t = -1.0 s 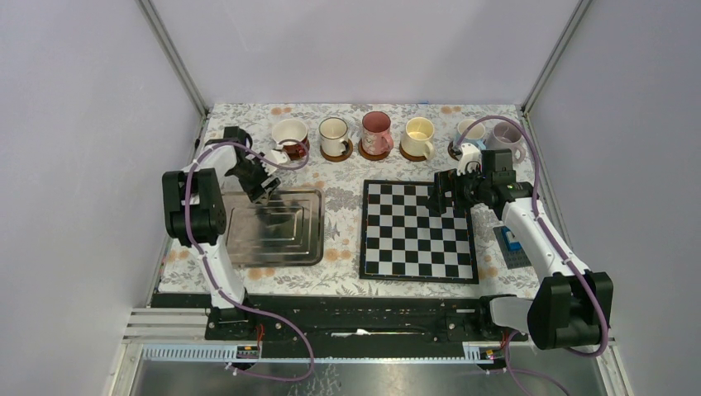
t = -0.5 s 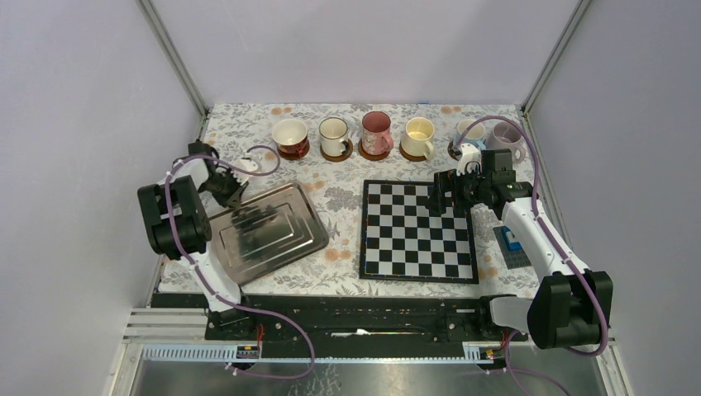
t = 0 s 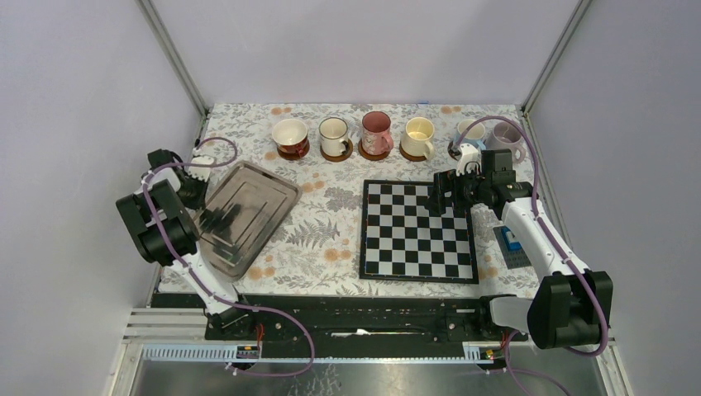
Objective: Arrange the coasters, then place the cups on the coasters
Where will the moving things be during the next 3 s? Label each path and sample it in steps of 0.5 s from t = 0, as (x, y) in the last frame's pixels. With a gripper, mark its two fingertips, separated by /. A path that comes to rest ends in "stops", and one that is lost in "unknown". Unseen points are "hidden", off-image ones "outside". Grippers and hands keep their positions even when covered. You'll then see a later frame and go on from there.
silver metal tray: (241, 219) (231, 193) (225, 173) (234, 152) stops
robot's left gripper: (201, 206)/(203, 207) (182, 191)/(185, 191) (179, 174)/(182, 174) (190, 152)/(193, 152) (193, 152)/(197, 152) (185, 147)/(215, 150) (247, 131)/(278, 142)
robot's right gripper: (425, 206)/(449, 198) (425, 206)/(449, 199) (425, 207)/(448, 199) (425, 207)/(448, 199) (424, 207)/(447, 200) (425, 206)/(448, 198) (432, 169)/(459, 159)

